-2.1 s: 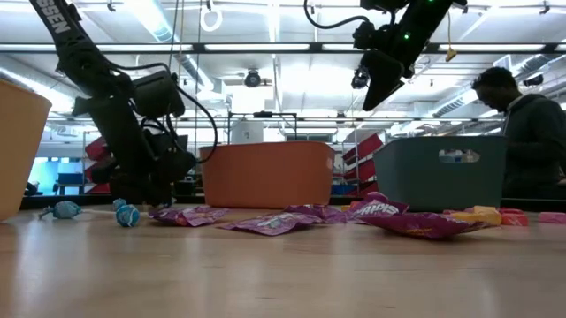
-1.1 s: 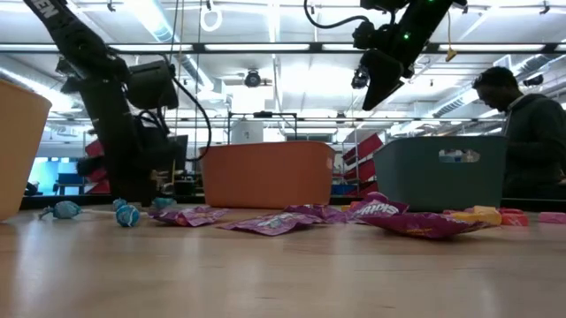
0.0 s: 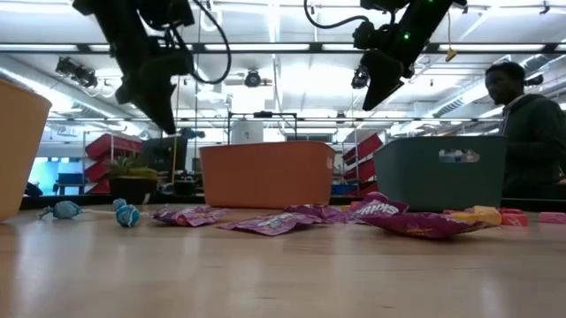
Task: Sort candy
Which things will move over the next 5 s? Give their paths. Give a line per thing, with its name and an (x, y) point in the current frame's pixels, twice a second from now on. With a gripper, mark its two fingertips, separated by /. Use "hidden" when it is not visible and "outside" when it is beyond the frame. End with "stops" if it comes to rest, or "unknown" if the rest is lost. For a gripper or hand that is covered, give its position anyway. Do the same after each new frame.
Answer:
blue lollipop: (187, 133) (220, 108) (230, 121) (240, 134) hidden hidden hidden hidden hidden hidden hidden
robot's left gripper: (171, 134)/(171, 134) (204, 112)/(204, 112) (225, 110)/(225, 110) (233, 134)/(233, 134) (230, 151)/(231, 151) (231, 151)/(234, 151) (240, 132)/(243, 130) (267, 86)/(269, 83) (263, 32)/(263, 27) stops
robot's right gripper: (365, 110)/(367, 109) (362, 108)/(365, 108) (361, 108)/(364, 107) (361, 108)/(364, 107) (361, 108)/(364, 107) (355, 107)/(358, 107) (319, 107)/(321, 110) (327, 120)/(328, 121) (334, 122)/(334, 122) (313, 140)/(313, 141) (320, 149)/(320, 149)

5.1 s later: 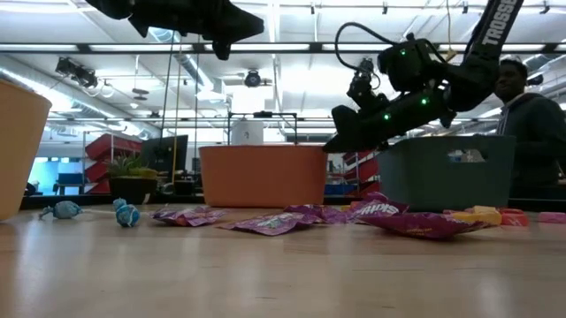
robot's left gripper: (262, 29)/(262, 24) (263, 26)/(262, 21) (226, 44)/(222, 37) (151, 89)/(145, 82) (149, 138)/(151, 135) (129, 168)/(133, 167) (130, 171)/(134, 171) (113, 189)/(124, 190) (119, 187)/(131, 188) (124, 187)/(136, 187) (109, 203)/(123, 203)
robot's right gripper: (323, 150)/(323, 150) (305, 105)/(305, 105) (301, 86)/(301, 86) (302, 94)/(302, 94) (303, 95)/(303, 95) stops

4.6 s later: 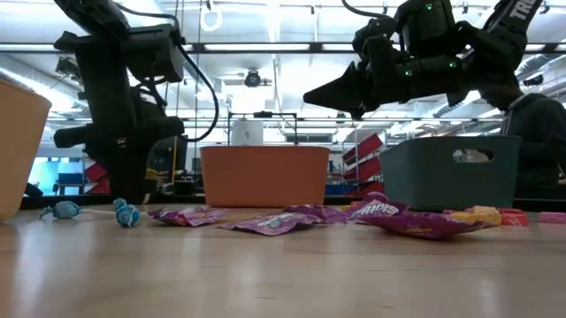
robot's left gripper: (126, 188)/(138, 188) (113, 203)/(127, 203) (128, 196)/(139, 197) (113, 205)/(126, 205) (115, 204)/(127, 204) (115, 204)/(126, 204) (114, 204)/(126, 204) (107, 207)/(117, 207) (109, 206)/(120, 207) (102, 207)/(120, 207) (98, 215)/(116, 215)

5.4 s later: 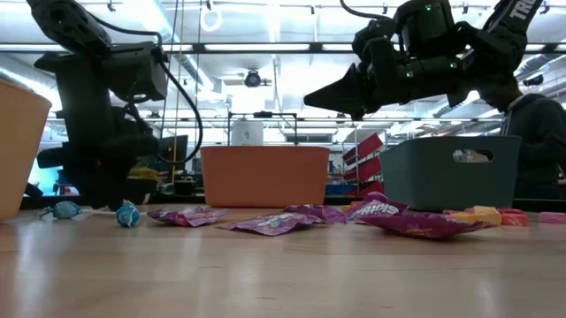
blue lollipop: (124, 206) (142, 182) (159, 158) (184, 145) (210, 135) (237, 125) (242, 132) (241, 139) (241, 139) hidden hidden
robot's left gripper: (100, 215)/(114, 216) (110, 213)/(111, 213) (141, 170)/(141, 170) (202, 103)/(202, 103) (249, 80)/(249, 80) (242, 121)/(242, 121) (232, 147)/(232, 147) (231, 147)/(232, 147) (231, 147)/(232, 147) (230, 146)/(234, 147) (238, 117)/(242, 117)

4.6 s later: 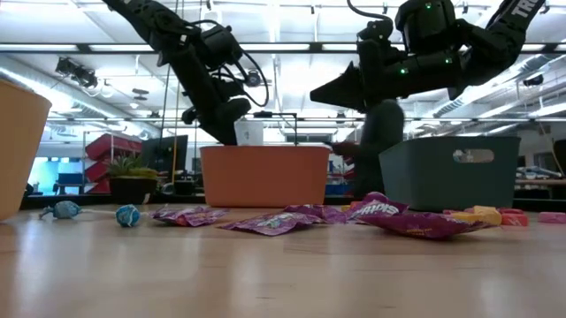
robot's left gripper: (230, 146)/(234, 146) (241, 99)/(245, 99) (200, 55)/(201, 50) (151, 80)/(147, 73) (105, 158)/(103, 155) (102, 178)/(101, 178) (129, 178)/(129, 177) (120, 201)/(118, 201) (111, 212)/(109, 212) (114, 212)/(112, 211) (116, 211)/(113, 211)

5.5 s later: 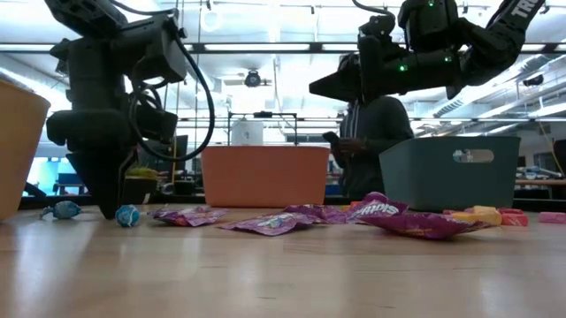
blue lollipop: (67, 210) (67, 210) (70, 205) (72, 201) (82, 188) (130, 152) (201, 104) (240, 94) (244, 119) hidden hidden
robot's left gripper: (114, 220)/(110, 221) (113, 221)/(112, 221) (113, 220)/(113, 220) (117, 206)/(117, 206) (121, 200)/(121, 200) (159, 149)/(159, 149) (236, 76)/(236, 76) (249, 71)/(249, 71) (255, 110)/(255, 110) (253, 128)/(253, 128) (250, 134)/(254, 135)
robot's right gripper: (308, 88)/(308, 90) (311, 94)/(310, 96) (319, 131)/(319, 131) (324, 141)/(324, 141) (324, 142)/(324, 142) (318, 129)/(318, 129) (315, 120)/(315, 120) (312, 111)/(312, 111) (311, 108)/(311, 108) (312, 111)/(312, 111) (311, 102)/(311, 103)

